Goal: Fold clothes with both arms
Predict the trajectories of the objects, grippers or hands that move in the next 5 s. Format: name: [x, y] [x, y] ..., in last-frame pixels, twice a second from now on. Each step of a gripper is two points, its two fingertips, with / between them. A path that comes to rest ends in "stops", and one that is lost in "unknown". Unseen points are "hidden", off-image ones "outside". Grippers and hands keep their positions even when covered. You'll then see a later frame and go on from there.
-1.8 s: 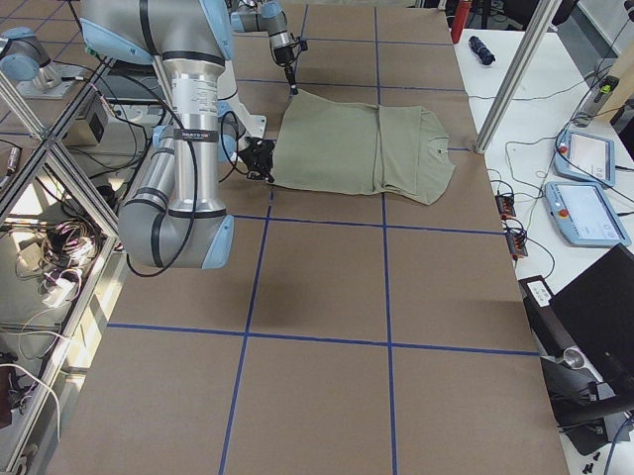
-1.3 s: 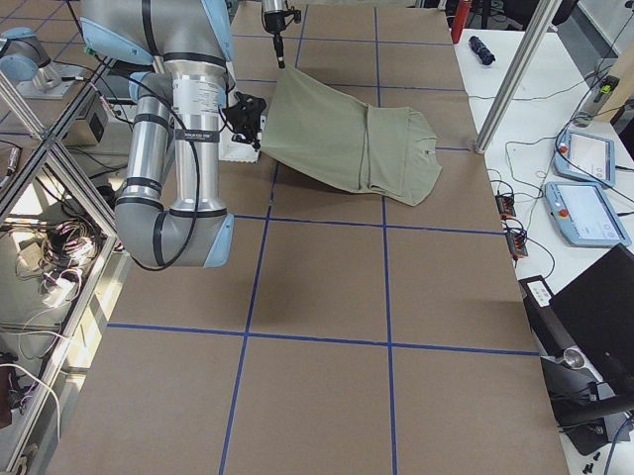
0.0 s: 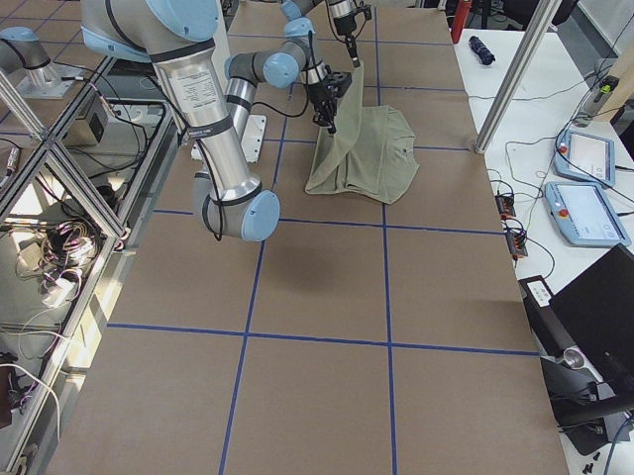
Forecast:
olive green shirt: [362, 148] [363, 149] [365, 150] [367, 151] [367, 151] [367, 151] [367, 151] [367, 151] [367, 151] [371, 147] [381, 137]
robot's left gripper: [356, 68]/[356, 68] [380, 86]/[380, 86] [390, 99]/[390, 99] [393, 99]/[394, 99] [394, 98]/[394, 101] [386, 88]/[383, 98] [356, 91]/[353, 99] [338, 100]/[337, 106] [335, 104]/[334, 108] [335, 106]/[335, 106] [355, 89]/[355, 89]
robot's right gripper: [332, 133]/[332, 133] [376, 163]/[376, 163] [395, 184]/[395, 184] [397, 188]/[397, 188] [397, 192]/[396, 194] [394, 175]/[391, 190] [393, 169]/[390, 186] stops

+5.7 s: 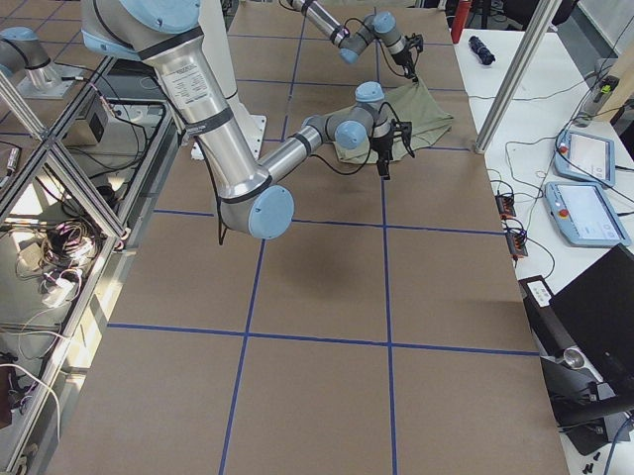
olive green shirt: [395, 124] [398, 122] [401, 120] [404, 118] [404, 118] [404, 118] [403, 117] [402, 117] [385, 124] [366, 133] [353, 139]
robot's left gripper: [415, 82]/[415, 82] [431, 70]/[430, 72] [419, 69]/[415, 79] [415, 73]/[410, 83] stops
robot's right gripper: [390, 161]/[387, 179] [386, 154]/[383, 171] [380, 136]/[372, 151] [372, 138]/[365, 151] [369, 144]/[363, 154] [368, 145]/[364, 151] [366, 146]/[364, 150] [362, 145]/[362, 146] [322, 144]/[321, 145] [295, 144]/[295, 145] [297, 137]/[295, 146]

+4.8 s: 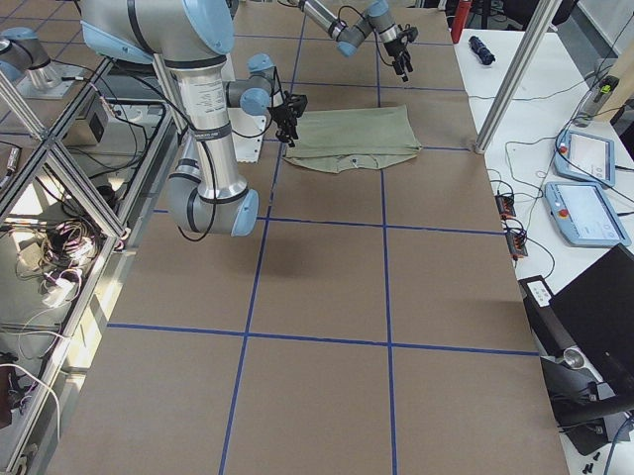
robot's left gripper: [410, 74]/[406, 82] [410, 74]/[405, 83] [409, 75]/[404, 84] [408, 77]/[403, 86] [407, 78]/[403, 86] [407, 78]/[402, 87] [407, 78]/[402, 87] [407, 78]/[402, 87] [400, 79]/[396, 86] [357, 79]/[354, 83] [309, 92]/[314, 93]
robot's right gripper: [296, 141]/[293, 146] [297, 134]/[297, 148] [292, 143]/[297, 154] [293, 150]/[295, 154] [294, 152]/[294, 152] [295, 156]/[295, 156] [293, 166]/[293, 166] [290, 164]/[291, 169] [306, 145]/[306, 160] [311, 137]/[307, 157] [317, 140]/[308, 161]

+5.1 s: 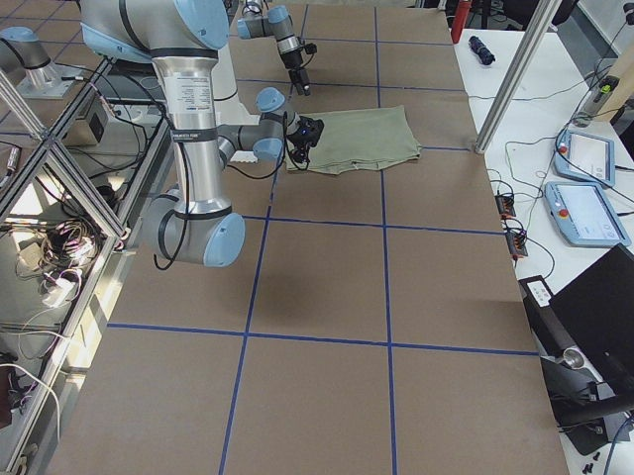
robot's left gripper: [301, 96]/[307, 97] [284, 109]/[291, 110] [280, 114]/[287, 115] [280, 115]/[286, 117] [281, 117]/[286, 118] stops
robot's right gripper: [317, 140]/[309, 161] [319, 141]/[311, 162] [320, 140]/[311, 162] [320, 140]/[311, 161] [320, 140]/[311, 161] [320, 139]/[311, 160] [320, 140]/[311, 161] [317, 144]/[306, 162] [303, 147]/[291, 164] [299, 151]/[287, 167] [300, 152]/[289, 166]

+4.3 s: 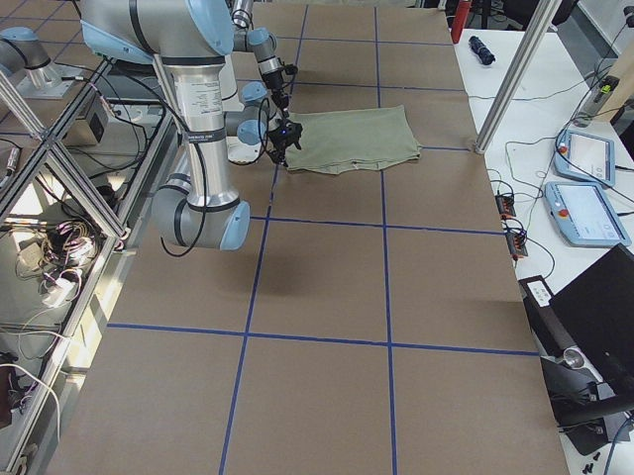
olive green shirt: [353, 140] [353, 140] [353, 140] [353, 140] [353, 138] [353, 137] [346, 136] [337, 136] [333, 136] [338, 136] [342, 137]
robot's left gripper: [286, 118]/[287, 118] [286, 118]/[286, 118] [285, 119]/[286, 119] [285, 119]/[286, 119] [285, 118]/[285, 119] [285, 111]/[285, 111] [279, 79]/[279, 79] [285, 70]/[286, 70] [312, 85]/[312, 85] [343, 91]/[343, 91] [364, 103]/[365, 103]
robot's right gripper: [299, 150]/[287, 166] [299, 152]/[288, 167] [300, 152]/[290, 166] [301, 152]/[294, 162] [299, 157]/[298, 158] [298, 148]/[298, 148] [284, 119]/[284, 119] [290, 112]/[289, 113] [320, 126]/[320, 127] [336, 132]/[336, 132] [350, 140]/[350, 140]

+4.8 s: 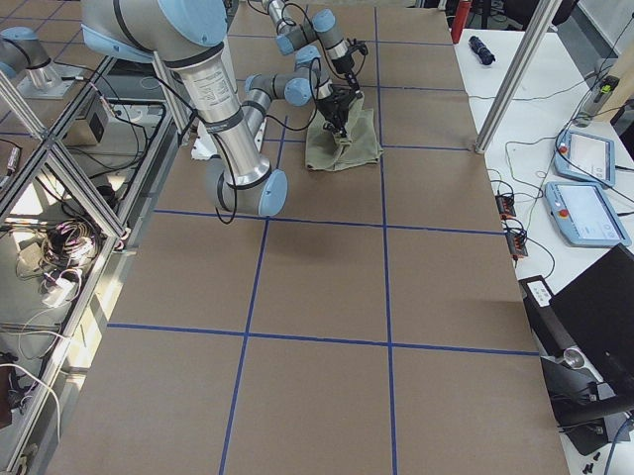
olive green shirt: [342, 137] [343, 137] [345, 137] [347, 137] [353, 140] [359, 143] [365, 146] [367, 148] stops
robot's left gripper: [359, 98]/[360, 99] [368, 107]/[368, 107] [369, 107]/[369, 108] [369, 94]/[369, 102] [370, 90]/[368, 99] [370, 90]/[368, 99] [369, 90]/[368, 99] [369, 91]/[367, 100] [371, 100]/[371, 108] [382, 113]/[386, 119] [389, 114]/[392, 120]
robot's right gripper: [345, 137]/[345, 137] [359, 144]/[359, 145] [367, 148]/[367, 149] [369, 131]/[363, 142] [350, 133]/[346, 147] [358, 143]/[355, 156] [390, 157]/[389, 168] [399, 134]/[399, 147] [401, 124]/[402, 138] stops

